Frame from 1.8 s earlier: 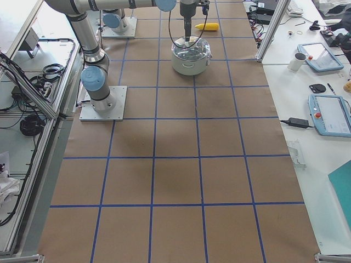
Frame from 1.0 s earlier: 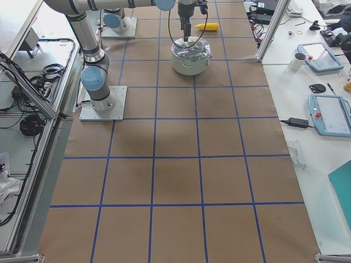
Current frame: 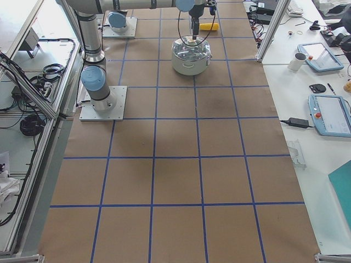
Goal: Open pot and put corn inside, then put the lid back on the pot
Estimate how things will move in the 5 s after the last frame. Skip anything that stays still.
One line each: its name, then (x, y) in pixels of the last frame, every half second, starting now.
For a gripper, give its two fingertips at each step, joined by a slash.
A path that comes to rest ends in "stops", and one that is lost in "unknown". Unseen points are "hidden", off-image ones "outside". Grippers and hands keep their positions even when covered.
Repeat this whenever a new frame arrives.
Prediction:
yellow corn cob: (207, 27) (207, 27) (207, 27) (207, 27) (209, 25) (209, 18) (207, 17) (206, 16) (205, 15) (202, 16) (194, 29)
glass pot lid: (191, 48) (191, 48) (191, 48) (191, 48) (191, 48) (191, 48) (191, 48) (190, 46) (189, 44) (186, 44) (180, 47)
robot's left gripper: (212, 13)/(214, 19) (212, 20)/(213, 26) (212, 26)/(212, 32) (212, 29)/(212, 33) (213, 27)/(213, 30) (213, 21)/(214, 24) (210, 19)/(210, 22) (210, 18)/(210, 20) (209, 17)/(209, 19) (206, 19)/(206, 21) (196, 31)/(196, 34)
robot's right gripper: (195, 31)/(197, 40) (197, 31)/(199, 39) (197, 37)/(199, 45) (199, 38)/(200, 47) (196, 38)/(197, 47) (191, 41)/(191, 49) (191, 41)/(192, 47) (191, 42)/(192, 47) (192, 38)/(192, 42) (188, 35)/(188, 41) (181, 38)/(182, 44)

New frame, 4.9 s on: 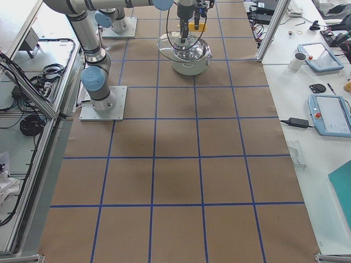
yellow corn cob: (194, 27) (193, 36) (193, 45) (192, 52) (192, 54) stops
glass pot lid: (180, 47) (179, 48) (177, 49) (176, 51) (176, 51) (176, 51) (176, 51) (178, 49) (183, 45) (188, 41) (189, 41)
robot's left gripper: (199, 28)/(198, 30) (191, 40)/(191, 42) (194, 49)/(195, 51) (196, 53)/(196, 56) (196, 45)/(196, 52) (194, 29)/(194, 36) (202, 6)/(203, 12) outside outside outside outside
robot's right gripper: (183, 38)/(184, 44) (175, 38)/(176, 44) (177, 40)/(178, 45) (178, 41)/(180, 47) (179, 42)/(181, 48) (179, 42)/(181, 48) (179, 42)/(181, 47) (179, 41)/(181, 47) (186, 41)/(187, 46) (192, 33)/(192, 38) (191, 37)/(191, 42)

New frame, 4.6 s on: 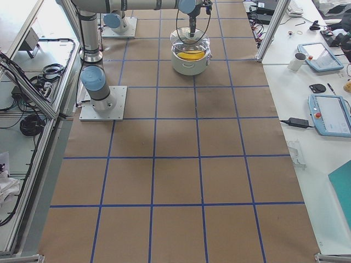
robot's right gripper: (191, 34)/(192, 39) (190, 38)/(191, 43) (191, 39)/(191, 44) (191, 40)/(192, 45) (193, 40)/(193, 45) (194, 40)/(195, 45) (194, 36)/(195, 44) (186, 21)/(187, 31) (181, 21)/(182, 30) (181, 20)/(182, 30) (185, 25)/(186, 36)

